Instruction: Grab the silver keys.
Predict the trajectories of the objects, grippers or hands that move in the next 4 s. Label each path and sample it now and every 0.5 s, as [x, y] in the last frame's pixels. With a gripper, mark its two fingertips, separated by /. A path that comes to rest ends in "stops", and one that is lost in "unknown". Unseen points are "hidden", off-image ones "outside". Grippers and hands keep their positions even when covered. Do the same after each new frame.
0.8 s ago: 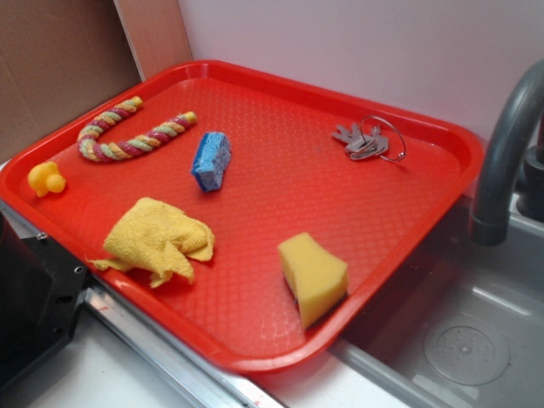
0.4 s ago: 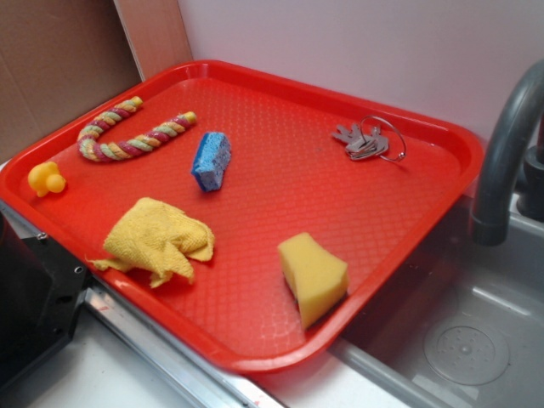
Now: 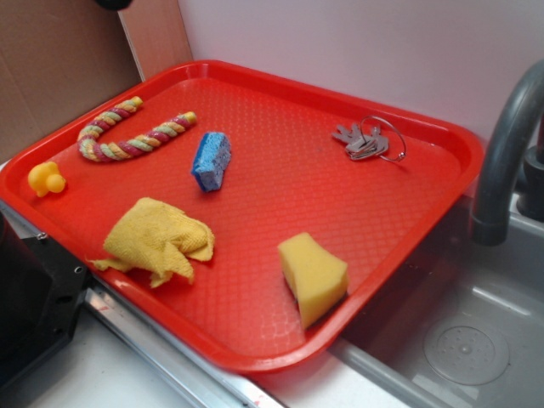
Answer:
robot's right gripper: outside [209, 18]/[226, 47] [229, 51]/[245, 78] [229, 54]/[245, 81] [336, 112]/[354, 147] [353, 86]/[365, 125] [364, 92]/[368, 131] [386, 121]/[389, 153] [390, 143]/[391, 156]

